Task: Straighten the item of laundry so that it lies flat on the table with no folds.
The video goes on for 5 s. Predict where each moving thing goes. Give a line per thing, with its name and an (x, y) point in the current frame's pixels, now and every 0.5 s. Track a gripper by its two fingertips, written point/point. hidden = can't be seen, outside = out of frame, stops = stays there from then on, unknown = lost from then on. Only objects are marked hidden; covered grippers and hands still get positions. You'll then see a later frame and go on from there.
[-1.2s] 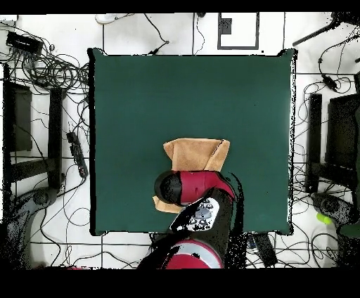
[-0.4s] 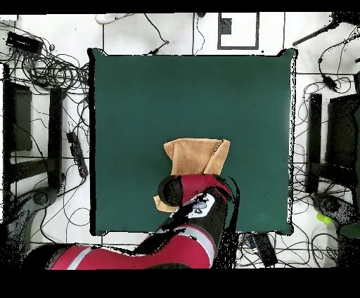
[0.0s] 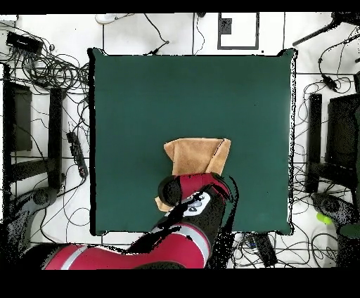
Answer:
tan towel: (195, 176) (205, 175) (227, 175) (238, 175) (246, 175) (249, 175) (249, 175) (249, 174) (248, 173) (241, 170) (217, 165)
gripper: (207, 184)/(216, 186) (223, 183)/(232, 183) (246, 179)/(256, 178) (255, 179)/(265, 177) (264, 179)/(275, 180) (272, 180)/(272, 180) (272, 179)/(272, 179) (272, 178)/(272, 178) (270, 177)/(270, 177) (263, 173)/(263, 173) (238, 168)/(238, 168)

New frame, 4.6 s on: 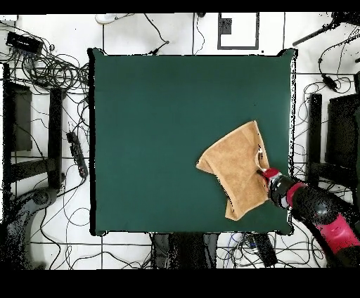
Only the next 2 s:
tan towel: (240, 169) (211, 164) (189, 165) (178, 167) (176, 171)
gripper: (260, 172)/(260, 172) (231, 167)/(231, 167) (207, 173)/(207, 173) (193, 180)/(193, 180) (194, 188)/(194, 188)

